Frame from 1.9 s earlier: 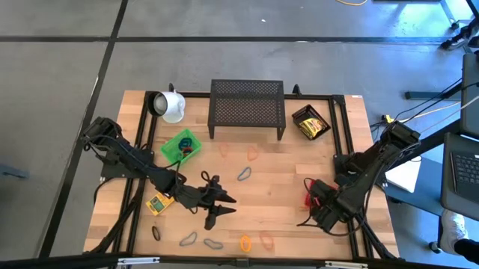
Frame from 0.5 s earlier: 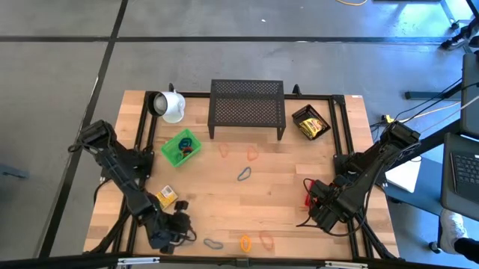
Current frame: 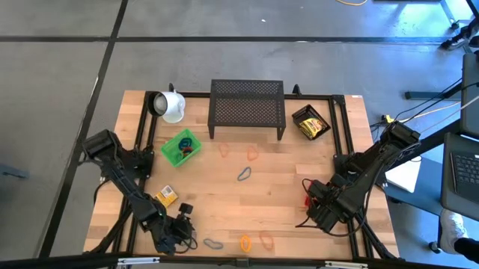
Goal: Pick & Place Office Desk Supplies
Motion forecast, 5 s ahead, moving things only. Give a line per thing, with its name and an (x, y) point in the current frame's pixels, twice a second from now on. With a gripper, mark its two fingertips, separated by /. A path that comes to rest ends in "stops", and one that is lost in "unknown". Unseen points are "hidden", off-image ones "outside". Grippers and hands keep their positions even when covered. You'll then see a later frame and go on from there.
blue rubber band: hidden hidden (202, 230) (230, 212) (242, 202) (249, 197) (250, 196) (253, 196) (257, 196) hidden hidden
robot's left gripper: (194, 231)/(191, 238) (197, 231)/(195, 235) (205, 225)/(205, 225) (234, 206)/(234, 206) (247, 187)/(247, 187) (250, 191)/(250, 191) (250, 191)/(250, 191) (250, 191)/(250, 192) (251, 194)/(251, 201) stops
robot's right gripper: (316, 200)/(323, 192) (315, 201)/(322, 193) (315, 201)/(321, 192) (310, 203)/(316, 195) (269, 208)/(272, 197) (249, 207)/(251, 194) (243, 207)/(245, 197) (244, 202)/(244, 201) (257, 202)/(257, 201) (307, 218)/(307, 218) (320, 203)/(321, 203)

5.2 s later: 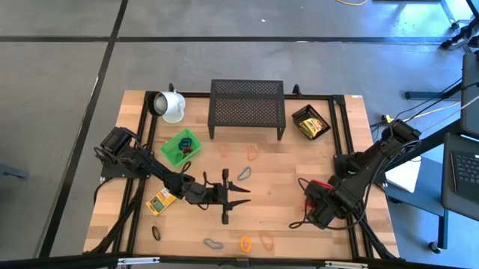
blue rubber band: (213, 244) (213, 244) (213, 244) (213, 243) (214, 243) (214, 242) (216, 240) (223, 234) (233, 226) (246, 215) (258, 205)
robot's left gripper: (250, 192)/(250, 200) (250, 192)/(251, 200) (249, 200)/(248, 208) (223, 241)/(220, 248) (212, 245)/(209, 253) (212, 243)/(207, 251) (212, 236)/(208, 243) (211, 237)/(211, 237) (227, 231)/(227, 231) (245, 216)/(245, 216) (258, 209)/(258, 209)
robot's right gripper: (320, 203)/(320, 202) (319, 198)/(320, 198) (321, 198)/(321, 197) (318, 200)/(322, 194) (315, 203)/(321, 195) (311, 200)/(316, 192) (310, 200)/(316, 191) (310, 200)/(316, 191) (303, 204)/(308, 195) (277, 210)/(278, 198) (265, 212)/(265, 197)

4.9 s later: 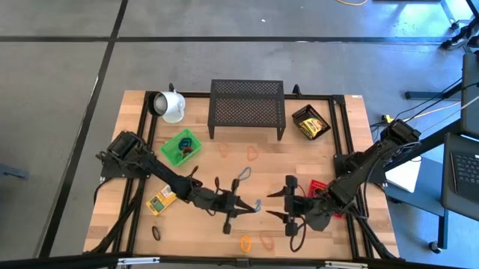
robot's left gripper: (256, 211)/(256, 211) (263, 203)/(263, 203) (263, 204)/(263, 204) (262, 210)/(262, 211) (262, 201)/(261, 209) (251, 183)/(253, 191) (249, 180)/(251, 187) (245, 177)/(246, 185) (245, 174)/(246, 182) (241, 172)/(242, 182) (240, 175)/(241, 181)
robot's right gripper: (266, 210)/(267, 196) (262, 216)/(260, 200) (260, 212)/(259, 198) (260, 206)/(259, 203) (270, 202)/(270, 202) (311, 204)/(311, 203) (327, 201)/(329, 198) (324, 204)/(332, 194) (327, 207)/(334, 196) (328, 208)/(335, 199) (329, 210)/(336, 201)

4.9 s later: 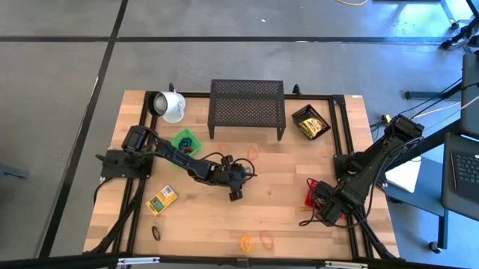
blue rubber band: (244, 173) (245, 174) (256, 184) (263, 205) (261, 214) stops
robot's left gripper: (240, 173)/(242, 182) (241, 179)/(241, 179) (253, 185)/(253, 185) (260, 212)/(259, 212) (258, 219)/(257, 220) (258, 219)/(257, 219) (255, 224)/(255, 224) (254, 227)/(253, 227) (257, 220)/(257, 221) stops
robot's right gripper: (328, 209)/(335, 200) (334, 214)/(341, 205) (316, 219)/(321, 208) (279, 218)/(278, 202) (261, 226)/(258, 212) (256, 223)/(255, 209) (263, 233)/(262, 217) (264, 230)/(263, 215) (265, 234)/(264, 219) (264, 230)/(263, 215) (254, 222)/(254, 207)

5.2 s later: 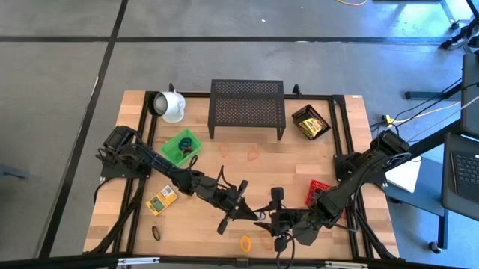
robot's left gripper: (257, 219)/(257, 219) (258, 219)/(256, 221) (257, 212)/(254, 219) (209, 198)/(210, 204) (166, 197)/(166, 204) (146, 211)/(144, 218) (146, 209)/(144, 216) (147, 208)/(144, 215) (154, 206)/(151, 213) (156, 209)/(153, 215) (157, 207)/(155, 214)
robot's right gripper: (254, 222)/(253, 211) (254, 217)/(254, 216) (274, 227)/(274, 227) (315, 218)/(315, 218) (329, 211)/(330, 211) (320, 207)/(324, 202) (323, 213)/(329, 203) (324, 214)/(330, 204) (323, 213)/(329, 203) stops

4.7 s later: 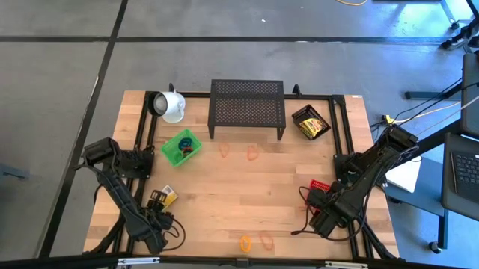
yellow crayon box: (162, 200) (162, 199) (174, 200) (192, 204) (230, 203) (256, 205) (263, 210) (264, 215) (265, 216) (267, 215) (284, 189)
robot's left gripper: (155, 208)/(152, 215) (157, 206)/(155, 213) (157, 209)/(157, 209) (183, 210)/(183, 210) (221, 203)/(221, 203) (251, 207)/(251, 208) (258, 210)/(258, 210) (259, 213)/(259, 213) (260, 214)/(260, 214) (261, 214)/(260, 218) (261, 200)/(261, 207)
robot's right gripper: (321, 212)/(327, 202) (320, 212)/(326, 202) (320, 212)/(327, 202) (302, 213)/(307, 201) (272, 219)/(273, 204) (267, 219)/(266, 204) (265, 219)/(264, 204) (269, 227)/(266, 212) (268, 221)/(267, 216) (268, 220)/(268, 217) (280, 194)/(280, 191)

